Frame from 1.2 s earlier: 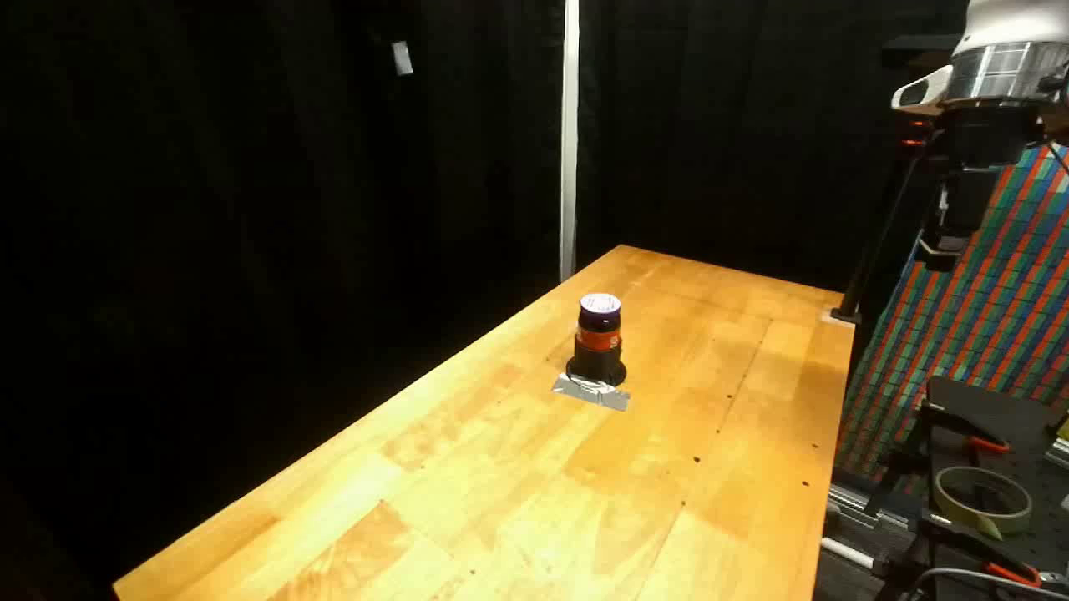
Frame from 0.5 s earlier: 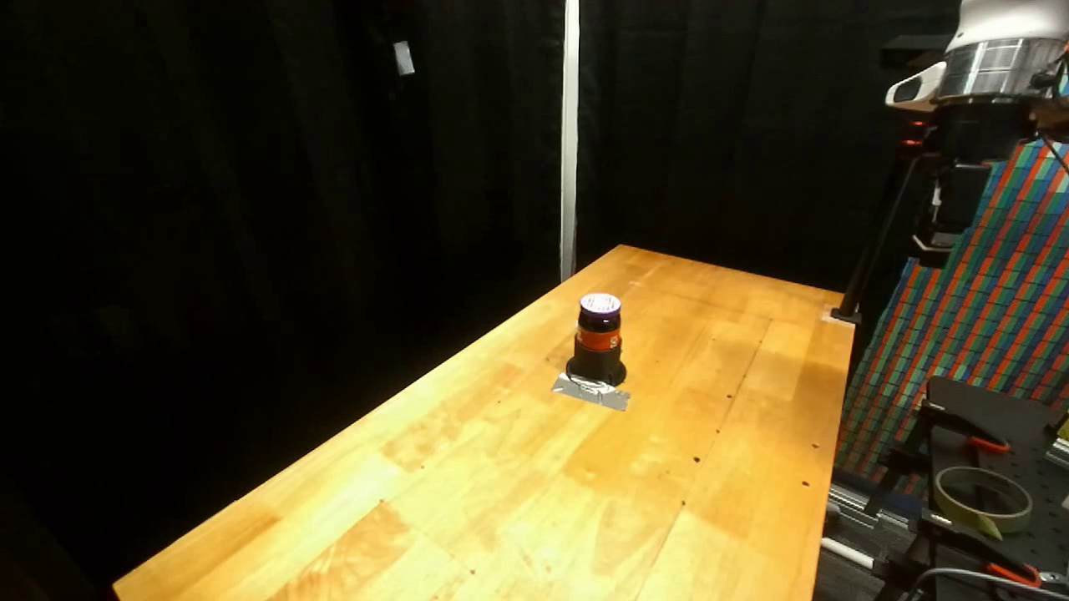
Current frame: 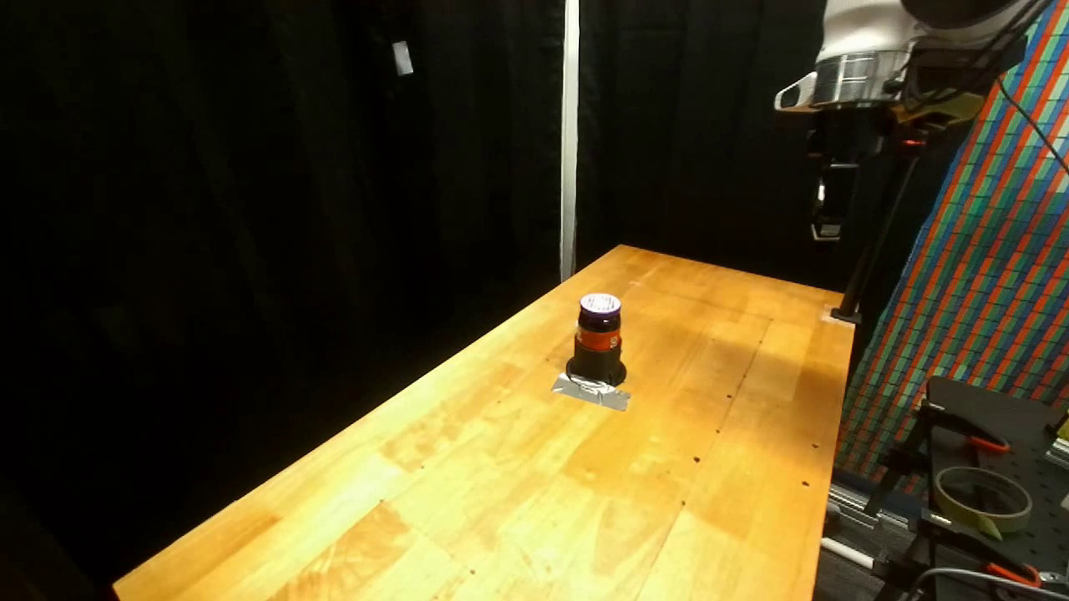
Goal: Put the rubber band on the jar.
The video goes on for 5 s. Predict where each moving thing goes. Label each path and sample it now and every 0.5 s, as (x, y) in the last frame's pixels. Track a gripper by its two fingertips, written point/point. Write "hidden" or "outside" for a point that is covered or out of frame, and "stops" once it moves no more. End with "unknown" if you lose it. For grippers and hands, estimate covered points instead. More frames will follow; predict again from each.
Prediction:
thin rubber band: (822, 230) (722, 253) (628, 274) (590, 283) (579, 293) (581, 302) (588, 305) (594, 308) (602, 312) (609, 318) (608, 321)
gripper: (821, 243)/(827, 254) (716, 254)/(710, 269) (636, 273)/(621, 288) (598, 284)/(580, 299) (589, 291)/(569, 306) (595, 302)/(576, 320) (606, 304)/(589, 324) (612, 308)/(597, 330) (623, 308)/(609, 330) (643, 318)/(629, 342) (633, 333)/(626, 345)

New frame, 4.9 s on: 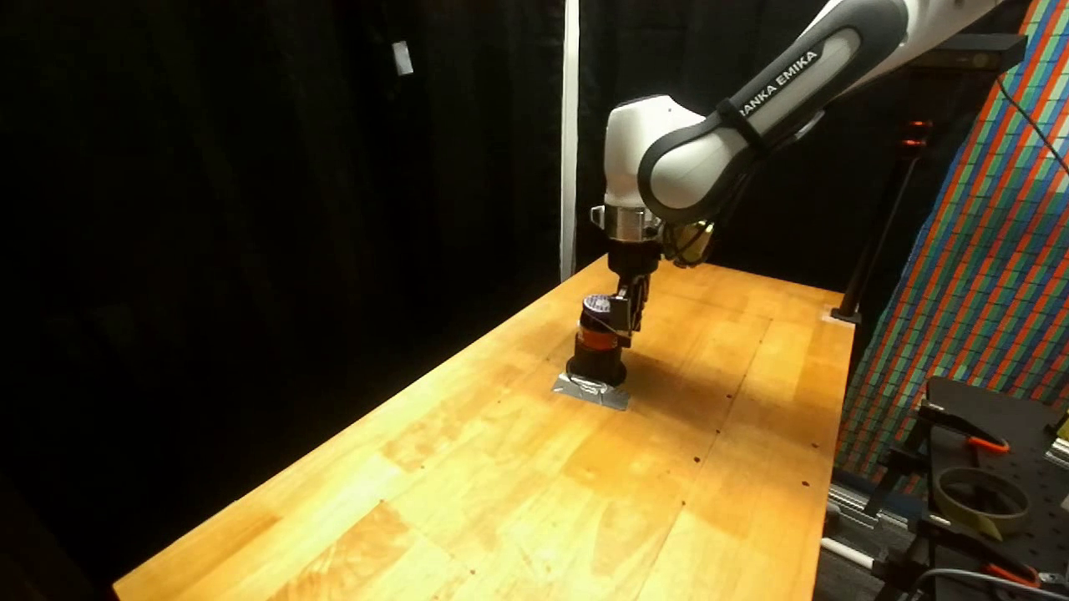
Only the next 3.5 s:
gripper: (635, 329)/(626, 345) (635, 338)/(633, 343) (636, 331)/(633, 336) (643, 317)/(640, 323) (649, 317)/(646, 323) (634, 297)/(631, 302) (674, 306)/(670, 312) (717, 309)/(715, 315)

